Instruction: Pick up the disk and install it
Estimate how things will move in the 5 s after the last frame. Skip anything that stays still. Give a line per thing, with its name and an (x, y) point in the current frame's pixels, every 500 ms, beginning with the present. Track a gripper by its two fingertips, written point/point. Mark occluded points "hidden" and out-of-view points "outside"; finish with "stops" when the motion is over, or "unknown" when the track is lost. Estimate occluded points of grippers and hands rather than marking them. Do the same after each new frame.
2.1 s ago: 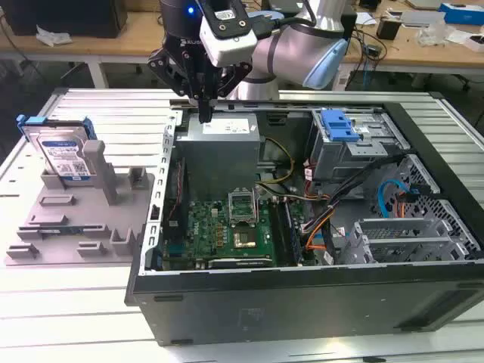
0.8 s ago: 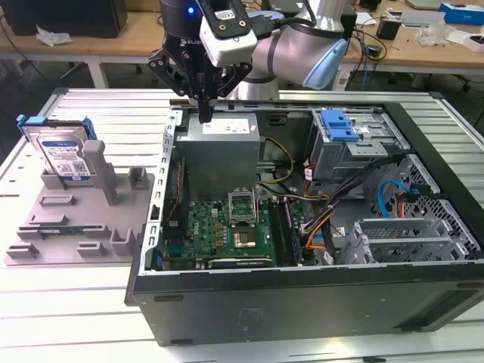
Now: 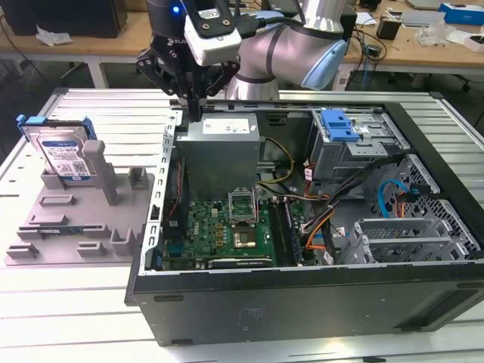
gripper: (200, 119)/(200, 119) (179, 116)/(178, 116) (160, 113)/(160, 113) (138, 109)/(138, 109) (121, 105)/(120, 105) (99, 101)/(99, 101) (82, 98)/(81, 98) (76, 97)/(76, 97) stops

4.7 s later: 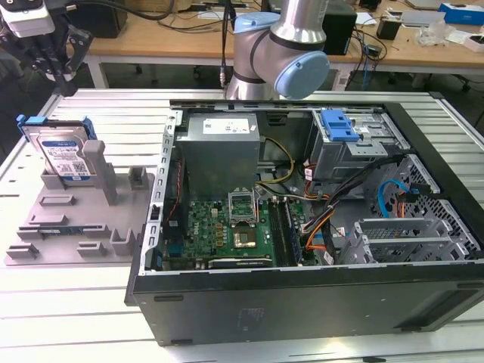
gripper: (76, 97)/(75, 97) (75, 97)/(74, 97) (74, 98)/(74, 98) (79, 97)/(67, 99) (81, 96)/(64, 101) (84, 94)/(59, 102) (83, 94)/(59, 103) stops

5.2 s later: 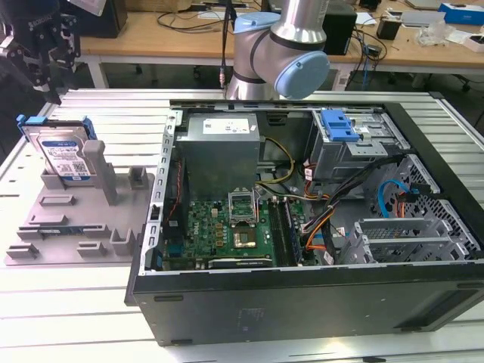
gripper: (76, 93)/(61, 106) (75, 93)/(62, 107) (74, 93)/(62, 107) (77, 94)/(65, 108) (74, 96)/(65, 110) (55, 95)/(44, 109) (47, 97)/(37, 111) (46, 97)/(36, 111) (44, 99)/(35, 113) (43, 101)/(35, 115) (44, 103)/(36, 117)

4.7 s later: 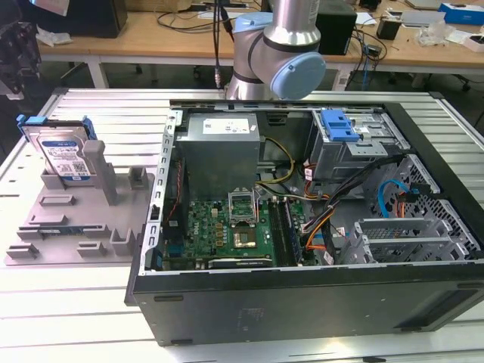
gripper: (43, 101)/(35, 115) (44, 104)/(36, 118) (46, 107)/(38, 121) (47, 109)/(39, 124) (47, 111)/(39, 125) (47, 113)/(39, 127) (48, 115)/(40, 129) (49, 116)/(41, 130) (49, 117)/(41, 132) stops

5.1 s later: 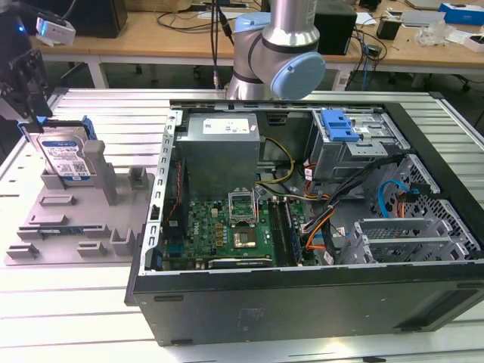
gripper: (50, 121)/(43, 136) (51, 123)/(43, 138) (52, 125)/(44, 140) (52, 127)/(45, 142) (53, 129)/(46, 144) (54, 131)/(47, 145) (55, 132)/(48, 146) stops

